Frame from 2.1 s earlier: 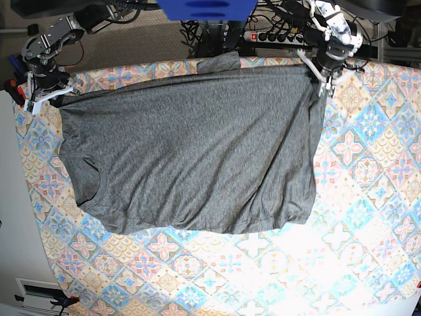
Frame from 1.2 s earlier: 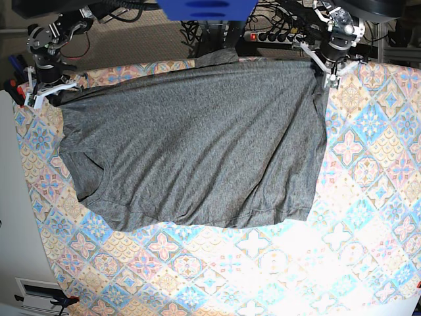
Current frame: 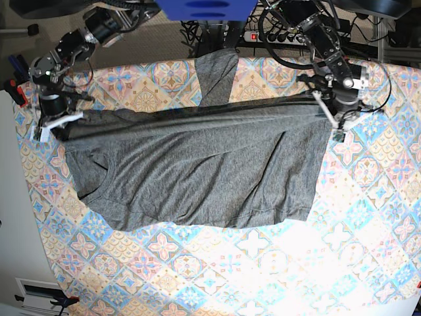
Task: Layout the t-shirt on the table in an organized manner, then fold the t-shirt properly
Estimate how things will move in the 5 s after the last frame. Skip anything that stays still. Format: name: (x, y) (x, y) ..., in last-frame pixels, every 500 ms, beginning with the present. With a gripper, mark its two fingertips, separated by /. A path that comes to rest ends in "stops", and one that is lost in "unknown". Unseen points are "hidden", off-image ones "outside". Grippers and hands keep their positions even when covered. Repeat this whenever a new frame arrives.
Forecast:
robot's left gripper: (342, 123)/(341, 123) (328, 135)/(327, 134) (320, 146)/(319, 146) (325, 144)/(325, 144) (328, 138)/(320, 136) (339, 147)/(330, 145) (328, 139)/(319, 136) (328, 139)/(319, 136) (328, 143)/(319, 140) (329, 188)/(310, 182) (320, 161)/(301, 154)
robot's right gripper: (65, 133)/(65, 132) (80, 139)/(80, 139) (73, 137)/(73, 137) (77, 152)/(76, 152) (85, 160)/(81, 159) (68, 170)/(60, 169) (82, 155)/(75, 154) (70, 166)/(59, 164) (90, 164)/(80, 164) (88, 206)/(78, 205) (67, 185)/(57, 183)

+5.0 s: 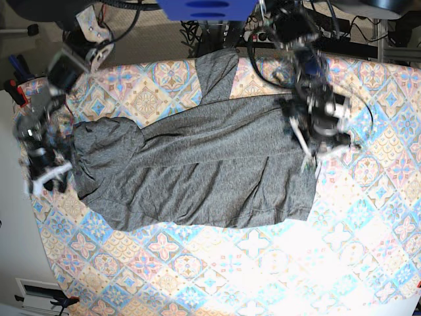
gray t-shirt: (201, 160) (201, 160) (201, 160) (201, 160) (201, 160) (201, 160) (200, 160) (200, 161) (199, 152) (203, 138) (206, 129)
robot's left gripper: (320, 161)/(301, 154) (324, 133)/(305, 128) (325, 125)/(306, 119) (342, 119)/(322, 116) (364, 99)/(347, 100) (341, 125)/(324, 125) (322, 139)/(306, 137) (303, 134)/(301, 134) (316, 106)/(315, 106) (346, 94)/(344, 94) (359, 90)/(357, 90)
robot's right gripper: (67, 185)/(57, 183) (59, 143)/(50, 139) (74, 127)/(66, 123) (98, 135)/(90, 131) (99, 134)/(90, 131) (99, 134)/(90, 131) (99, 134)/(90, 131) (96, 130)/(95, 129) (67, 127)/(66, 126) (55, 104)/(55, 104) (53, 86)/(53, 86)

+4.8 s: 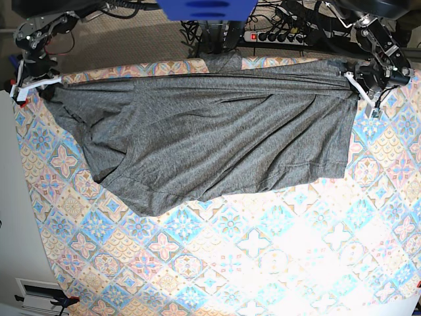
robot's left gripper: (359, 90)/(357, 90) (360, 91)/(353, 90) (365, 92)/(352, 90) (365, 120)/(352, 118) (358, 131)/(345, 130) (359, 131)/(346, 129) (359, 135)/(346, 133) (351, 162)/(336, 159) (350, 179)/(335, 177) (363, 178)/(342, 173) (340, 169)/(323, 166)
robot's right gripper: (52, 91)/(52, 90) (71, 89)/(70, 88) (55, 107)/(46, 103) (70, 135)/(59, 134) (87, 194)/(77, 195) (118, 193)/(109, 194) (122, 180)/(114, 181) (136, 177)/(128, 179) (143, 169)/(141, 170) (139, 168)/(137, 169) (138, 166)/(135, 168)

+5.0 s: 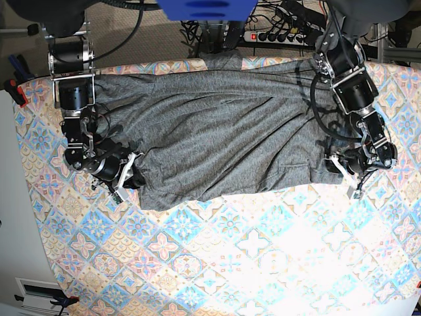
gray t-shirt: (209, 129) (209, 129) (205, 130) (201, 123) (201, 117) (199, 112) (196, 110) stops
robot's left gripper: (340, 169)/(323, 166) (324, 168)/(323, 168) (329, 167)/(328, 167) (340, 151)/(340, 151) (361, 151)/(360, 150) (359, 126)/(358, 126) (360, 114)/(359, 114) (358, 103)/(357, 102) (359, 107)/(358, 107) (349, 110)/(348, 110) (347, 111)/(346, 111)
robot's right gripper: (138, 166)/(135, 168) (132, 168)/(131, 168) (104, 174)/(103, 174) (81, 179)/(81, 179) (69, 168)/(69, 168) (70, 150)/(70, 150) (52, 132)/(52, 132) (54, 117)/(53, 117) (47, 129)/(40, 127) (80, 139)/(71, 137) (89, 136)/(80, 135)

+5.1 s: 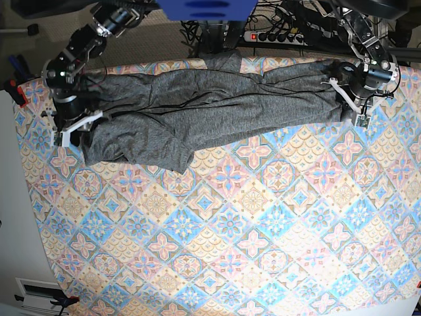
gray t-shirt: (196, 109) (196, 109) (196, 109) (192, 107) (190, 106) (190, 106) (190, 106) (190, 106) (188, 107) stops
robot's left gripper: (347, 111)/(346, 111) (347, 112)/(346, 111) (348, 111)/(348, 111) (347, 111)/(346, 111) (347, 108)/(339, 106) (352, 114)/(335, 110) (367, 97)/(346, 96) (352, 94)/(330, 94) (320, 102)/(298, 99) (302, 104)/(299, 104) (313, 111)/(310, 111)
robot's right gripper: (91, 138)/(82, 137) (104, 129)/(95, 128) (105, 124)/(104, 124) (68, 122)/(67, 122) (77, 112)/(70, 110) (79, 113)/(67, 109) stops

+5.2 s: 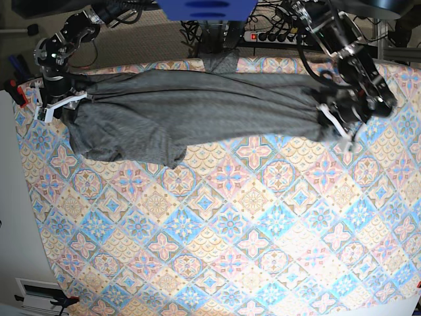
gray t-shirt: (190, 111) (203, 118) (191, 117) (179, 116) (174, 115) (174, 115) (174, 115) (174, 115) (174, 115) (177, 115) (181, 115)
robot's left gripper: (323, 124)/(321, 124) (349, 149)/(347, 148) (274, 150)/(271, 148) (198, 136)/(196, 133) (173, 133)/(171, 130) (164, 136)/(153, 112) (222, 147)/(206, 128) (276, 134)/(258, 119) (295, 143)/(275, 129) stops
robot's right gripper: (75, 113)/(64, 109) (75, 113)/(63, 109) (76, 112)/(64, 108) (75, 112)/(63, 108) (75, 110)/(63, 106) (75, 110)/(63, 106) (75, 110)/(63, 106) (82, 116)/(62, 108) (80, 110)/(69, 102) (98, 119)/(85, 113) (144, 103)/(127, 103)

